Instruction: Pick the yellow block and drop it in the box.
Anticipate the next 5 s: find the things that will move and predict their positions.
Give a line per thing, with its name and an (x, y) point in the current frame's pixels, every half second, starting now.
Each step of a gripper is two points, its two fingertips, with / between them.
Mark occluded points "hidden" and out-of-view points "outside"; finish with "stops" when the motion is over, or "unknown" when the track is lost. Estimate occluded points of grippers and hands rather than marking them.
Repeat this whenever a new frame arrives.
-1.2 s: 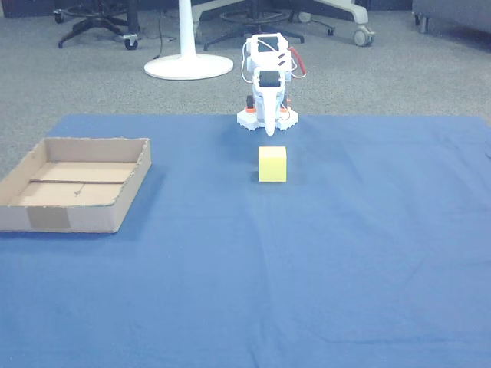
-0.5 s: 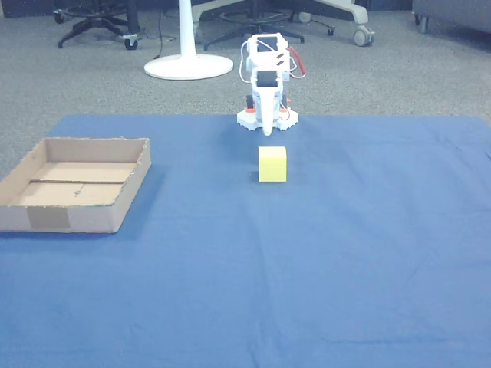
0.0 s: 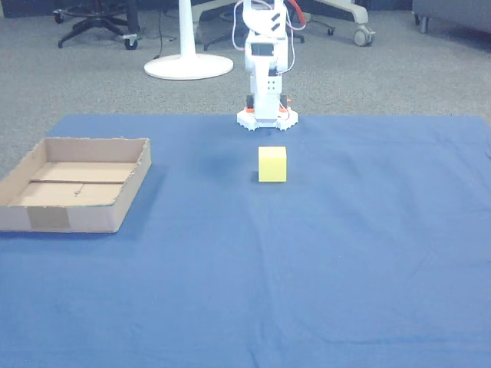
yellow block: (272, 164) (273, 164) (248, 116) (196, 52) (140, 100) (85, 148) (51, 177) stops
white robot gripper: (262, 93)/(262, 96) (277, 160)/(271, 152) (251, 121)/(250, 116) (190, 44)/(205, 54) (169, 65)/(180, 71) (148, 85)/(155, 88) (168, 107)/(171, 107) (250, 130)/(250, 128) (264, 136)/(264, 133) stops

